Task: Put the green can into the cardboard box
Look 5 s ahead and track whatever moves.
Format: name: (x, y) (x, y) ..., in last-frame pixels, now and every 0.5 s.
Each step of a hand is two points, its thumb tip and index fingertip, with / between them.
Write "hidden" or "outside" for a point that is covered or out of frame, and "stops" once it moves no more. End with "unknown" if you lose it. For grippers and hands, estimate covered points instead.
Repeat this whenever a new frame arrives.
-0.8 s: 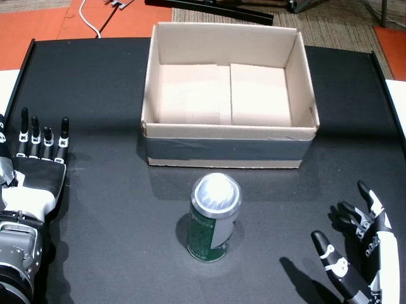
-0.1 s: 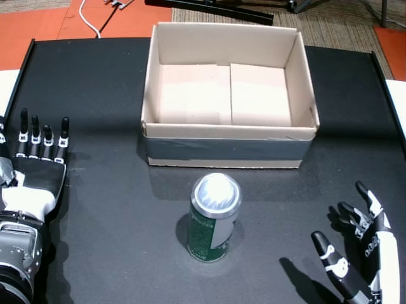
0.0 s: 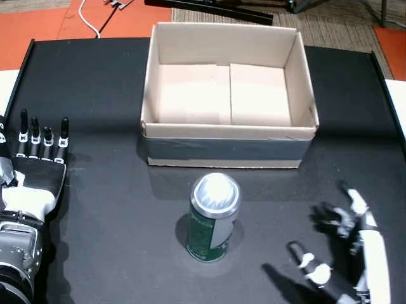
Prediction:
green and silver can: (213, 217) (213, 217) (213, 217) (214, 210) (216, 200) (226, 198) (233, 183) (233, 120) (233, 57) (233, 19) hidden
left robot hand: (1, 118)/(24, 111) (2, 118)/(25, 110) (6, 118)/(30, 108) (10, 118)/(34, 105) (9, 119)/(32, 105) (7, 120)/(31, 104) (5, 120)/(31, 103) (7, 119)/(32, 102) (9, 118)/(33, 102) (11, 117)/(35, 101) (13, 118)/(37, 100)
right robot hand: (291, 245)/(341, 183) (248, 248)/(282, 158) (203, 244)/(221, 146) (181, 212)/(188, 147) (191, 188)/(185, 152) (189, 204)/(197, 171) (187, 206)/(207, 173) (181, 148)/(209, 110) (175, 91)/(211, 47) (171, 56)/(213, 9) outside

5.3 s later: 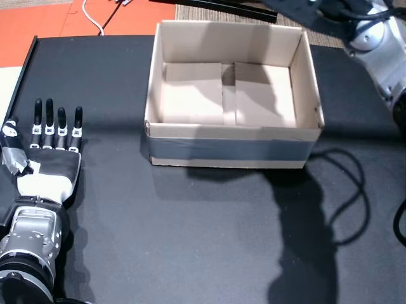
green and silver can: hidden hidden (282, 77) (282, 90) (275, 100) (249, 118) (247, 118) (244, 118) stops
cardboard box with grey tape: (233, 96) (233, 96) (235, 96) (241, 101) (244, 103) (244, 103) (242, 103) (240, 104) stops
left robot hand: (15, 118)/(39, 100) (17, 120)/(40, 99) (17, 120)/(40, 99) (19, 115)/(46, 101) (20, 113)/(48, 101) (21, 115)/(48, 101) (19, 115)/(46, 102) (17, 114)/(44, 102) (15, 115)/(42, 103) (14, 121)/(39, 106) (10, 121)/(37, 106)
right robot hand: outside (229, 18)/(251, 5) (245, 66)/(269, 40) (247, 89)/(270, 60) (237, 98)/(266, 71) (224, 90)/(266, 63) (270, 96)/(316, 66) (316, 102)/(366, 68) (350, 127)/(404, 79) (331, 228)/(396, 125) (309, 255)/(367, 169)

